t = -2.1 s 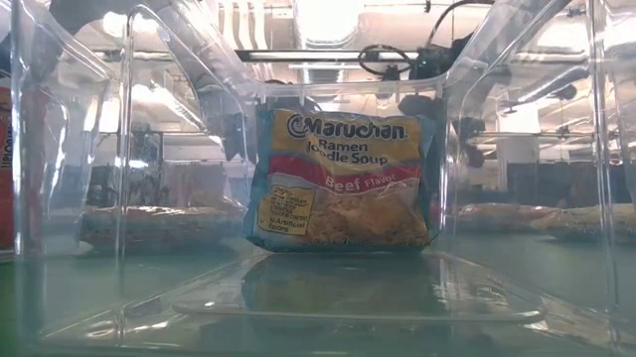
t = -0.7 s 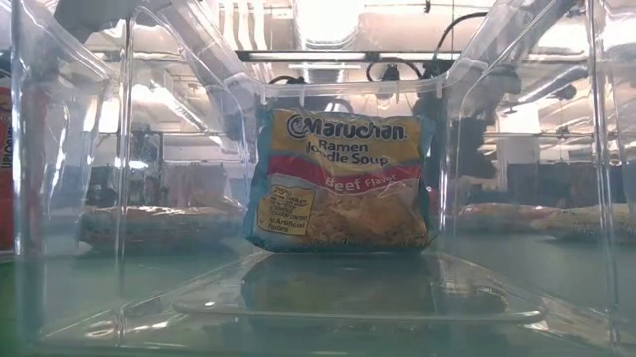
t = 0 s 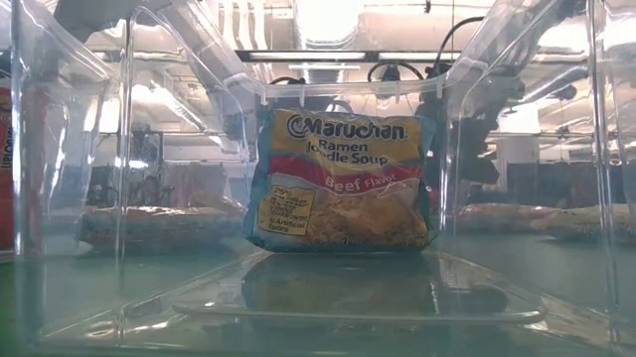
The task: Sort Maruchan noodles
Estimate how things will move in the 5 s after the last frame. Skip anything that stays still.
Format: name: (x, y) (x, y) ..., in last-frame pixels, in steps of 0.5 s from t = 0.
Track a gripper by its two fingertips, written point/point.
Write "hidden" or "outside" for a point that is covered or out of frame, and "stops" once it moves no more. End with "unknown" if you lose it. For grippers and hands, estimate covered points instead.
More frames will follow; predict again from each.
left gripper: (288, 188)/(323, 188) (288, 192)/(323, 192) (288, 193)/(323, 193) (288, 193)/(323, 193) (288, 193)/(323, 193) (288, 193)/(323, 193) (289, 192)/(324, 192) (290, 184)/(328, 184) (292, 177)/(331, 177) (292, 177)/(330, 177) (289, 181)/(325, 181)
right gripper: (435, 200)/(469, 196) (428, 202)/(461, 199) (418, 203)/(450, 202) (407, 203)/(440, 203) (401, 203)/(433, 203) (399, 203)/(429, 203) stops

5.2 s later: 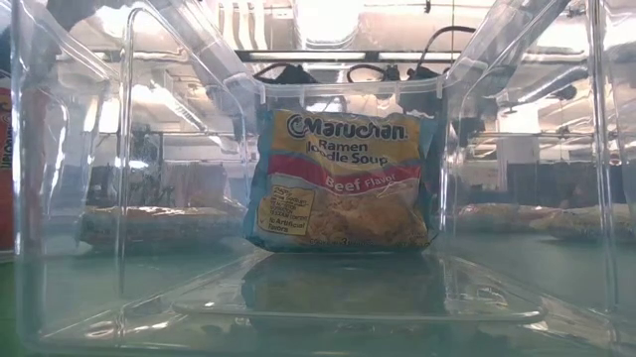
left gripper: (288, 183)/(323, 183) (288, 190)/(323, 190) (288, 193)/(323, 193) (288, 193)/(323, 193) (288, 193)/(323, 193) (288, 193)/(323, 193) (285, 187)/(323, 187) (283, 174)/(323, 174) (283, 157)/(323, 157) (284, 159)/(324, 159) (288, 180)/(327, 180)
right gripper: (397, 203)/(425, 203) (397, 203)/(423, 203) (388, 196)/(412, 196) (373, 188)/(397, 188) (363, 183)/(390, 183) (358, 188)/(388, 188) (358, 188)/(388, 188) (362, 180)/(394, 180) (371, 165)/(407, 165) (383, 167)/(420, 167) (402, 199)/(437, 199)

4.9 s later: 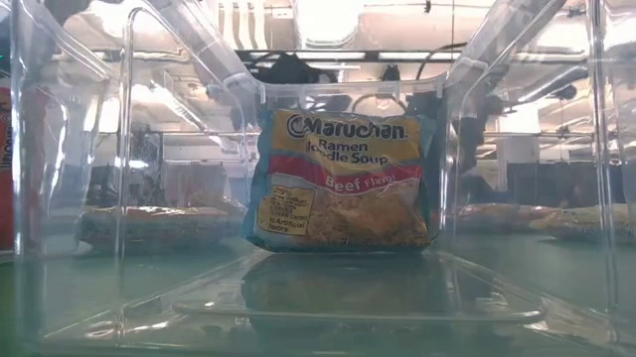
left gripper: (288, 178)/(328, 178) (288, 188)/(323, 188) (288, 189)/(323, 189) (288, 190)/(323, 190) (288, 190)/(323, 190) (288, 190)/(323, 190) (288, 190)/(323, 190) (288, 190)/(323, 190) (288, 188)/(323, 188) (305, 172)/(344, 172) (336, 149)/(373, 143)
right gripper: (402, 198)/(437, 198) (402, 200)/(437, 200) (415, 200)/(449, 199) (428, 200)/(462, 197) (437, 202)/(472, 200) (436, 207)/(470, 207) (432, 213)/(465, 213) (427, 216)/(457, 216) (432, 216)/(445, 216) (428, 211)/(439, 211) (418, 201)/(428, 201)

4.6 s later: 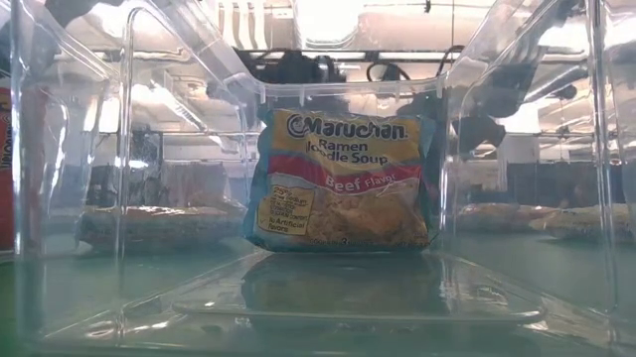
red ramen packet: hidden hidden (423, 178) (430, 178) (423, 171) (412, 147) (399, 133) (378, 129) (374, 129) (373, 129) (368, 128)
left gripper: (308, 169)/(348, 169) (343, 144)/(380, 137) (337, 141)/(373, 134) (332, 143)/(368, 137) (324, 150)/(362, 144) (346, 136)/(382, 128) (353, 129)/(390, 121) (353, 129)/(390, 121) (353, 129)/(388, 121) (358, 128)/(378, 121) (358, 127)/(368, 121)
right gripper: (427, 210)/(437, 210) (415, 198)/(425, 198) (425, 176)/(435, 176) (430, 174)/(440, 174) (425, 166)/(435, 166) (419, 140)/(429, 140) (409, 124)/(419, 124) (396, 119)/(405, 119) (392, 119)/(401, 119) (390, 119)/(404, 119) (392, 119)/(419, 118)

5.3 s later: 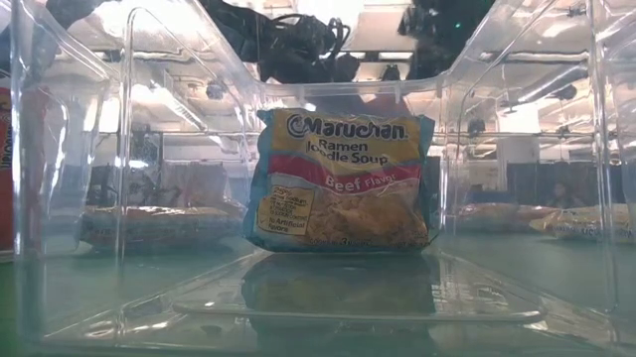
red ramen packet: (362, 127) (354, 106) (319, 56) hidden hidden (12, 69) (13, 137) (16, 170) stops
left gripper: (352, 126)/(362, 121) (348, 99)/(358, 95) (311, 46)/(321, 42) outside outside outside outside outside outside outside (278, 134)/(318, 129)
right gripper: (397, 119)/(435, 117) (410, 103)/(444, 105) (417, 96)/(451, 100) (423, 102)/(457, 106) (430, 106)/(462, 110) (432, 107)/(463, 111) (431, 106)/(462, 110) (423, 102)/(456, 106) (408, 99)/(446, 103) (413, 114)/(451, 117) (430, 139)/(466, 140)

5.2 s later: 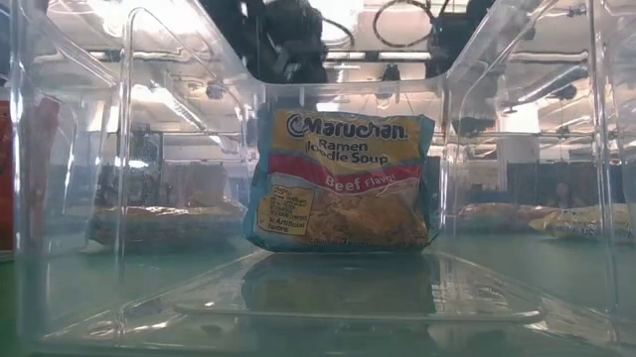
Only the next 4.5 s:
left gripper: (278, 134)/(318, 129) (303, 154)/(343, 149) (303, 169)/(343, 164) (311, 162)/(350, 157) (320, 156)/(357, 151) (317, 156)/(354, 152) (288, 169)/(328, 169) (268, 178)/(308, 178) stops
right gripper: (437, 149)/(472, 149) (429, 164)/(465, 164) (427, 167)/(463, 167) (415, 176)/(451, 176) (402, 185)/(440, 185) (393, 198)/(429, 198) (393, 203)/(429, 203) (412, 210)/(449, 210) (422, 213)/(457, 213) (427, 215)/(461, 215)

